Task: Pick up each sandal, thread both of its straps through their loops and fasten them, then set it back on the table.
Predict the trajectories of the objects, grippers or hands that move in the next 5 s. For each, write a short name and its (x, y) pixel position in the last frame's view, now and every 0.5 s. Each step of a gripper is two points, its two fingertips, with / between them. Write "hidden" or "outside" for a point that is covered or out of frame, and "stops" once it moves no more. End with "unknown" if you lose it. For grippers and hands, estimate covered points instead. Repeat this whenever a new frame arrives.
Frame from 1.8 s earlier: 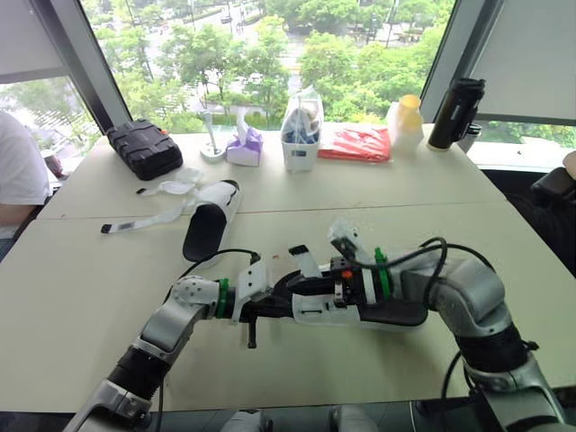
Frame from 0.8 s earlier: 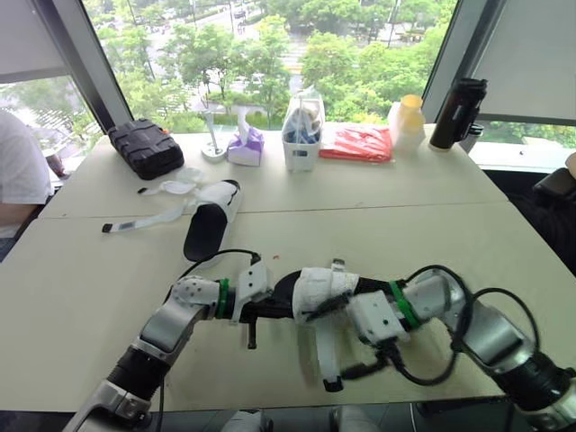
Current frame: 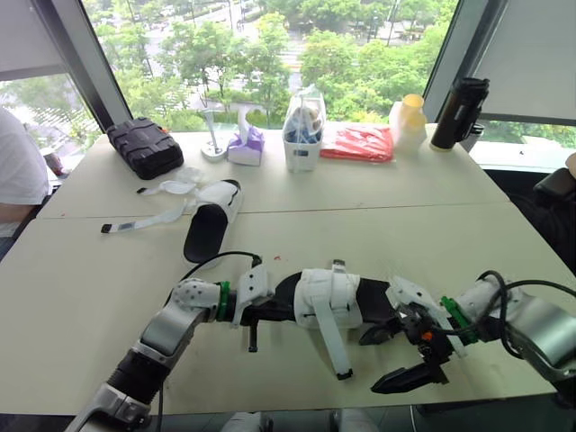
right gripper: (359, 341)/(371, 390) (330, 345)/(328, 376) (334, 358)/(333, 363) (304, 288)/(303, 292) (303, 285)/(301, 290) (307, 290)/(305, 294) stops

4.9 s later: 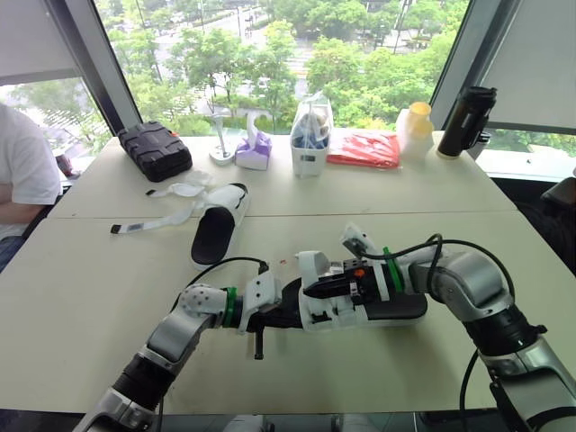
white sandal with black insole: (354, 301) (354, 301) (354, 301) (354, 301) (354, 301) (354, 301) (354, 301) (354, 301) (354, 301) (354, 301) (361, 318)
right gripper: (304, 288)/(302, 293) (311, 296)/(309, 300) (314, 305)/(312, 310) (315, 315)/(314, 321) (324, 321)/(324, 335) (340, 323)/(340, 351) (343, 328)/(341, 367) (331, 325)/(330, 366) (319, 323)/(318, 364) (319, 335)/(318, 343) (330, 371)/(329, 377)

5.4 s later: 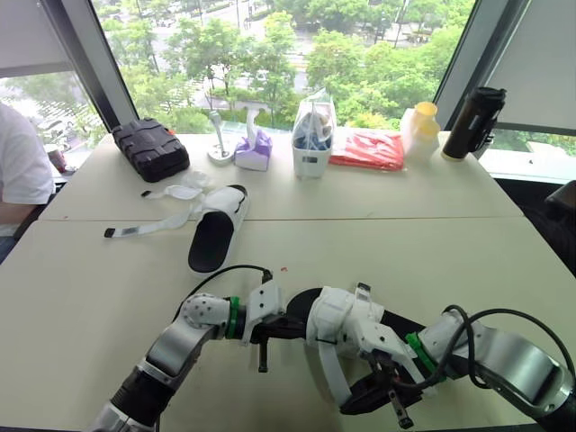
right gripper: (341, 406)/(340, 411) (349, 417)/(349, 422) (345, 352)/(343, 359) (333, 294)/(326, 315) (324, 274)/(318, 306) (308, 283)/(304, 314) (306, 290)/(305, 315) (302, 284)/(301, 290) (319, 274)/(318, 278) (334, 266)/(333, 271) (337, 272)/(336, 275)

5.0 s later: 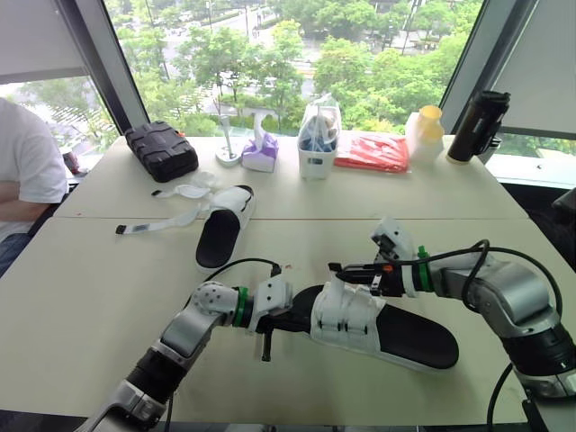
white sandal with black insole: (373, 327) (373, 327) (373, 327) (370, 325) (364, 321) (358, 318) (358, 318) (355, 288) (369, 254) (384, 221) (389, 215)
white sandal with black insole: (221, 228) (221, 228) (221, 228) (217, 227) (211, 225) (204, 223) (204, 223) (200, 224) (194, 225) stops
left gripper: (330, 321)/(330, 326) (331, 321)/(331, 326) (331, 323)/(331, 327) (314, 312)/(314, 316) (286, 294)/(286, 297) (258, 275)/(258, 278) (259, 267)/(259, 271) (258, 267)/(258, 271) (258, 267)/(258, 271) (257, 267)/(257, 271) (246, 254)/(245, 257)
right gripper: (337, 272)/(336, 275) (342, 273)/(339, 282) (373, 235)/(366, 250) (380, 233)/(374, 257) (371, 253)/(371, 290) (362, 274)/(367, 322) (321, 278)/(324, 306) (323, 259)/(324, 270) (348, 223)/(349, 234) (372, 186)/(373, 197) (364, 206)/(354, 237)

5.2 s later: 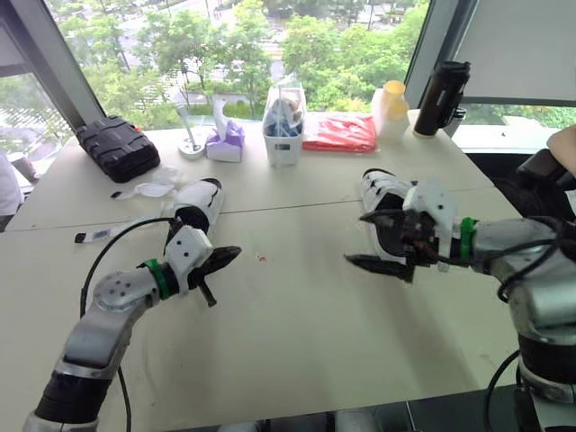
white sandal with black insole: (192, 224) (197, 222) (196, 223) (196, 223) (224, 247) (247, 279) (250, 303) (253, 305) stops
left gripper: (241, 248)/(240, 251) (202, 209)/(207, 224) (194, 188)/(198, 210) (204, 180)/(206, 197) (244, 213)/(243, 225) (278, 256)/(274, 265) (283, 289)/(279, 296) (283, 291)/(277, 301) (258, 270)/(247, 305) (201, 244)/(205, 287) (208, 262)/(218, 289)
right gripper: (359, 218)/(344, 257) (336, 236)/(323, 272) (328, 234)/(312, 269) (327, 232)/(310, 265) (341, 226)/(324, 259) (353, 222)/(335, 253) (354, 222)/(336, 253) (353, 224)/(335, 255) (349, 229)/(333, 262) (338, 257)/(331, 287) (328, 299)/(328, 303)

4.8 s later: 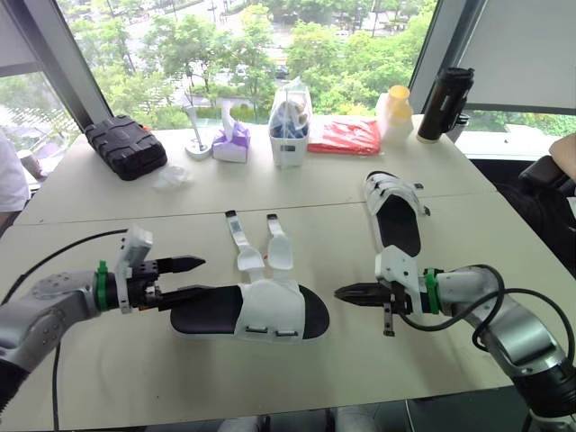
left gripper: (206, 261)/(215, 289) (212, 263)/(225, 289) (206, 258)/(221, 283) (243, 253)/(237, 271) (260, 232)/(250, 252) (257, 219)/(252, 237) (264, 219)/(261, 228) (277, 243)/(275, 248) (265, 318)/(266, 327) (251, 361)/(226, 400) (208, 389)/(171, 430)
right gripper: (336, 292)/(335, 295) (314, 313)/(313, 318) (285, 305)/(285, 311) (278, 306)/(278, 312) (275, 307)/(275, 312) (275, 307)/(275, 312) (274, 308)/(274, 313) (273, 309)/(273, 315) stops

